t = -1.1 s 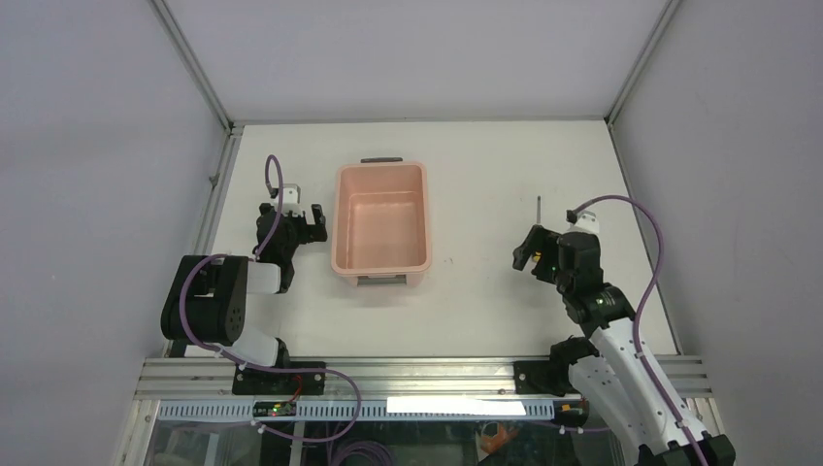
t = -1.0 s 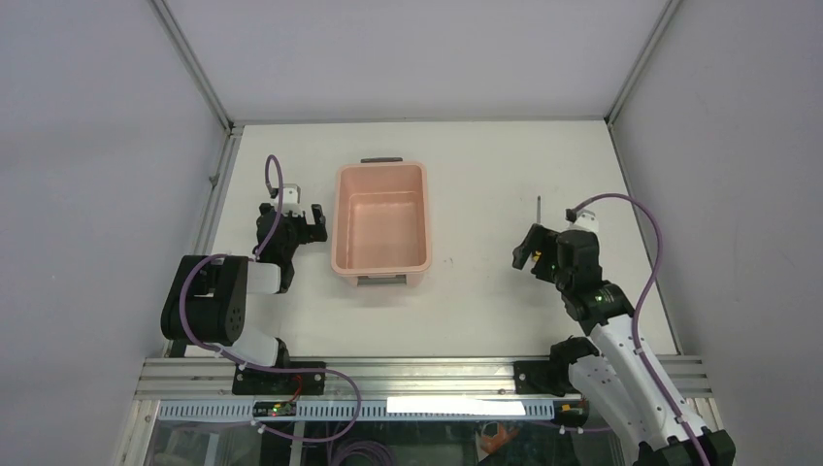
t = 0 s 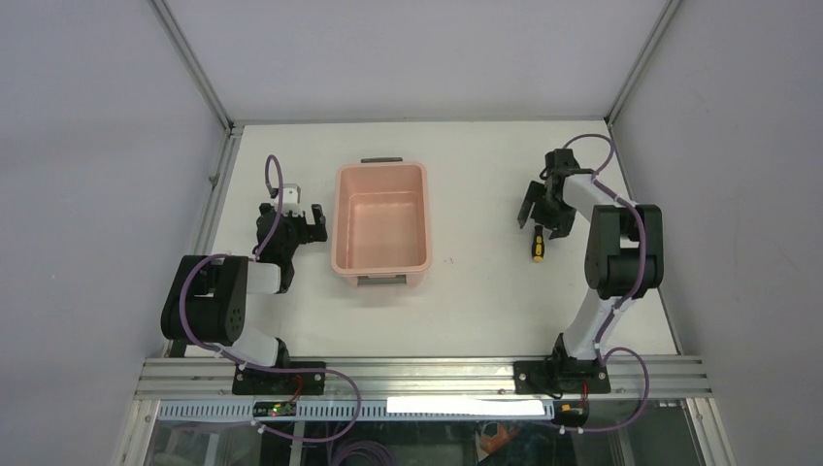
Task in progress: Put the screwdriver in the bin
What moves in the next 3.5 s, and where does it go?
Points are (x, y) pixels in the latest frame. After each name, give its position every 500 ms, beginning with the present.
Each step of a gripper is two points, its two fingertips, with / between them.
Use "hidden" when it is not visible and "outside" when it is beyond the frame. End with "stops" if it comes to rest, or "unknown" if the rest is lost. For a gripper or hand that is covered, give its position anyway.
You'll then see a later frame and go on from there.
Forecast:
black and yellow screwdriver: (538, 236) (534, 225) (529, 205) (465, 213) (406, 228) (393, 241) stops
robot's right gripper: (523, 226)/(549, 236) (538, 241)/(539, 241) (529, 204)/(532, 205) (407, 196)/(411, 196) (385, 224)/(389, 224) (379, 243)/(401, 243) (366, 204)/(403, 198) (477, 197)/(515, 202)

